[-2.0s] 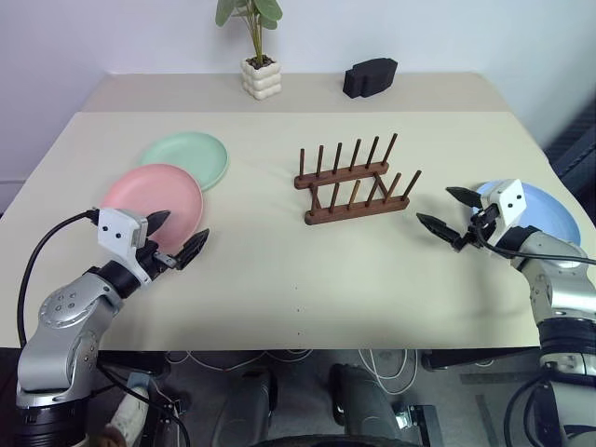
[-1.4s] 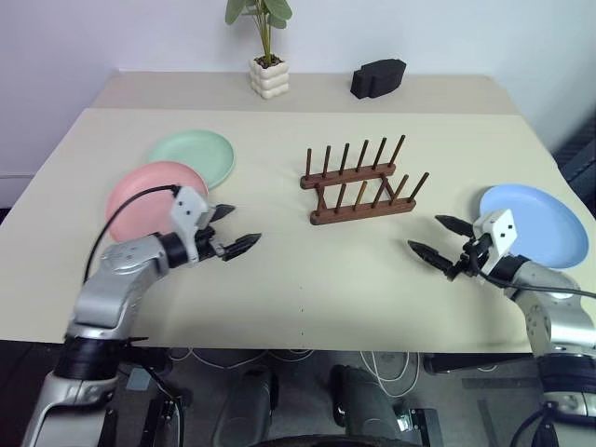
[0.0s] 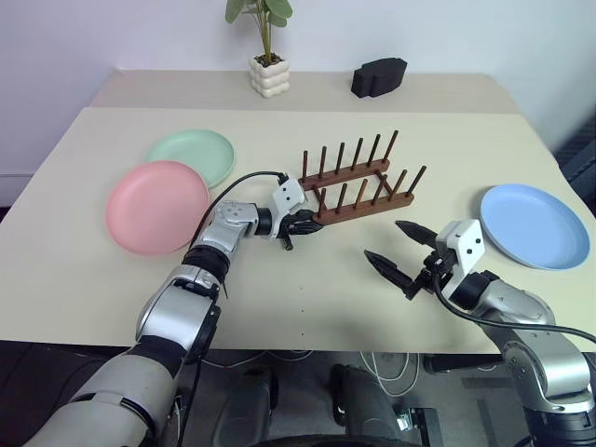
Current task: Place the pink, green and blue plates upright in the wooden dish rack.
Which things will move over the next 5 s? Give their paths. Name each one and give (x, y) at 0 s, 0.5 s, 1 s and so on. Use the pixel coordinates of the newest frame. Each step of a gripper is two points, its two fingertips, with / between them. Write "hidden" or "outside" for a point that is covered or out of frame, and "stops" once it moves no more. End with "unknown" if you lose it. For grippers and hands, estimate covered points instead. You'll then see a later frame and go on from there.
wooden dish rack: (358, 183) (372, 220) (370, 222) (370, 223) (368, 218) (364, 204) (360, 195) (357, 194) stops
green plate: (185, 163) (185, 163) (185, 163) (185, 163) (185, 163) (185, 163) (185, 163) (185, 163) (185, 163) (181, 161) (172, 154)
left gripper: (317, 215)/(324, 225) (319, 244)/(323, 257) (311, 234)/(317, 260) (306, 248)/(312, 266) (321, 263)/(323, 267) (318, 239)/(320, 243) (274, 216)/(285, 220) (180, 190)/(211, 195) (67, 171)/(121, 179) (79, 212)/(129, 218) (101, 224)/(115, 229)
right gripper: (395, 222)/(364, 250) (430, 248)/(399, 277) (427, 257)/(398, 286) (420, 267)/(406, 282) (409, 257)/(407, 260) (400, 235)/(397, 238) (386, 224)/(381, 235) (365, 217)/(356, 249) (345, 204)/(332, 253) (340, 201)/(327, 250) (338, 200)/(325, 250)

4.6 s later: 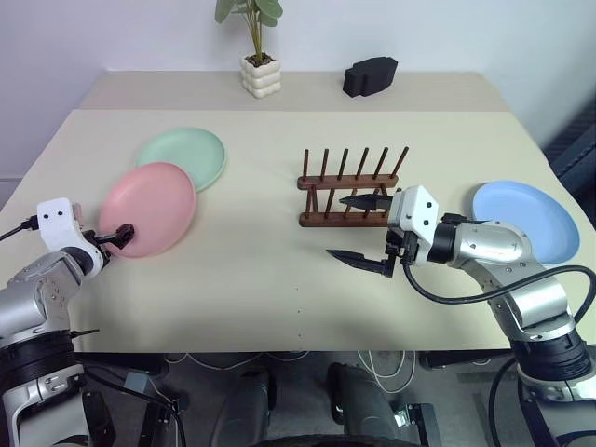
pink plate: (147, 210) (154, 217) (189, 160) (230, 90) (253, 91) (253, 89) (313, 56) (420, 54) (441, 91) (433, 113) (427, 127)
green plate: (180, 161) (170, 153) (173, 159) stops
left gripper: (82, 220)/(130, 226) (106, 225)/(111, 229) (131, 152)/(137, 154) (160, 63)/(168, 64) (185, 57)/(193, 59) (154, 47)/(175, 49) (84, 29)/(147, 34) (202, 144)/(240, 172) (250, 195)/(278, 229) (266, 206)/(291, 241) (266, 208)/(292, 242)
right gripper: (339, 200)/(326, 250) (338, 200)/(325, 250) (310, 175)/(300, 228) (275, 143)/(269, 199) (259, 143)/(259, 178) (258, 155)/(263, 165) (309, 119)/(310, 129) (414, 94)/(403, 101) (451, 110)/(442, 113) (452, 121)/(442, 124) (446, 130)/(437, 132)

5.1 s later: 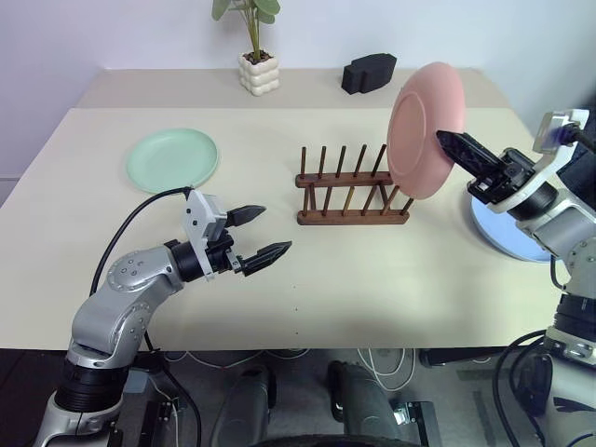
pink plate: (426, 130) (416, 153) (413, 157) stops
green plate: (172, 161) (172, 161) (172, 161) (172, 161) (173, 162) (181, 142) (208, 58) (263, 71) (277, 79) (278, 78) (310, 38)
left gripper: (266, 209)/(292, 242) (265, 209)/(291, 242) (193, 182)/(232, 199) (122, 158)/(172, 159) (127, 176)/(157, 174) (132, 153)/(138, 153) (140, 49)/(148, 49) (193, 37)/(202, 38) (210, 45)/(218, 47) (134, 15)/(186, 16) (113, 78)/(174, 87)
right gripper: (445, 131)/(436, 133) (442, 135)/(434, 135) (405, 118)/(388, 142) (360, 108)/(335, 157) (326, 143)/(307, 191) (323, 148)/(305, 195) (301, 134)/(289, 184) (270, 134)/(268, 177) (271, 143)/(273, 162) (274, 147)/(278, 158) (306, 90)/(297, 100)

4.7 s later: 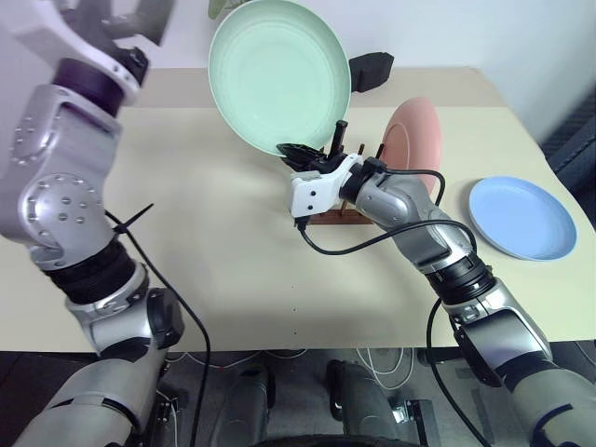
green plate: (279, 78) (330, 11) (356, 95) (370, 104) (373, 112) (373, 127) (369, 148) (367, 156) stops
blue plate: (525, 220) (525, 220) (525, 220) (525, 220) (525, 220) (525, 220) (525, 220) (525, 220) (525, 220) (525, 220) (535, 190)
left gripper: (98, 0)/(172, 0) (124, 129)/(175, 144) (233, 189)/(264, 217) (250, 195)/(279, 226) (253, 198)/(282, 229) (255, 199)/(283, 231) (256, 203)/(285, 234) (262, 207)/(290, 239) (274, 211)/(300, 246) (287, 215)/(311, 253) (291, 216)/(316, 253)
right gripper: (277, 146)/(280, 157) (326, 52)/(308, 61) (363, 112)/(354, 115) (381, 102)/(372, 103) (384, 102)/(375, 103) (381, 111)/(372, 113) (375, 118)/(366, 119) (389, 137)/(377, 141) (434, 178)/(413, 188) (479, 218)/(449, 234) (501, 211)/(474, 227)

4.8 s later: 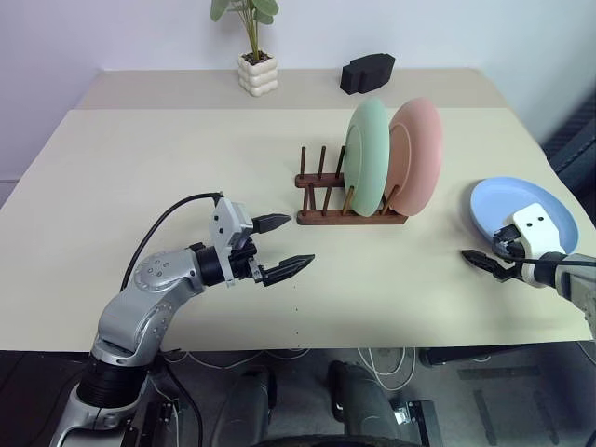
blue plate: (525, 220) (550, 146) (564, 35) (434, 65) (304, 95) (318, 114) (321, 139) (319, 161) stops
left gripper: (292, 217)/(316, 255) (291, 214)/(316, 251) (283, 197)/(312, 229) (251, 185)/(283, 212) (220, 172)/(253, 195) (220, 172)/(253, 195) (220, 173)/(254, 195) (221, 174)/(255, 197) (223, 175)/(257, 198) (210, 182)/(245, 201) (187, 200)/(223, 215)
right gripper: (494, 234)/(461, 251) (512, 178)/(494, 189) (526, 72)/(517, 78) (418, 79)/(408, 82) (310, 86)/(300, 87) (327, 87)/(318, 88) (328, 101)/(319, 101) (330, 107)/(313, 105) (383, 48)/(347, 59) (458, 77)/(410, 90) (508, 185)/(464, 191)

